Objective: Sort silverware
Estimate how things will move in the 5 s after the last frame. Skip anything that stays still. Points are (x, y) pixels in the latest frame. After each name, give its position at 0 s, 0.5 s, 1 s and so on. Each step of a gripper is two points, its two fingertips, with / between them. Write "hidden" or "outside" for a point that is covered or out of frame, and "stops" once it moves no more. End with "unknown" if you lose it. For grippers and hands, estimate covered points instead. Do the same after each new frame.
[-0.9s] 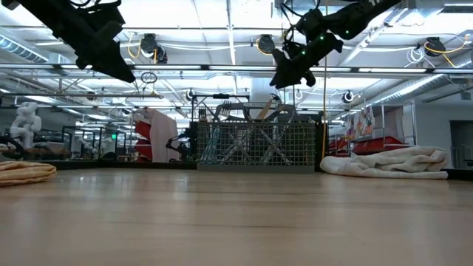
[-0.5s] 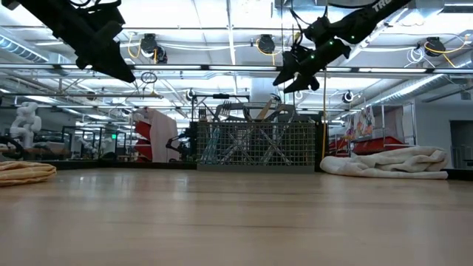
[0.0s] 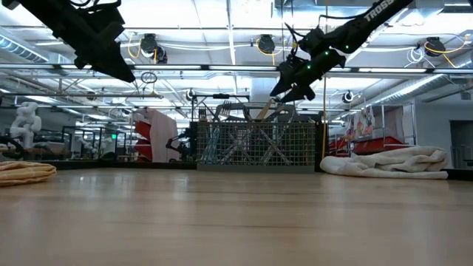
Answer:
robot's left gripper: (132, 80)/(135, 79) (132, 80)/(135, 79) (132, 80)/(135, 79) outside outside (89, 5)/outside (89, 20)/(84, 13) (116, 44)/(112, 38) (124, 70)/(122, 65) stops
robot's right gripper: (270, 95)/(278, 101) (265, 91)/(269, 95) (262, 78)/(262, 78) outside outside outside outside outside outside (376, 45)/(376, 45) (376, 45)/(376, 45)

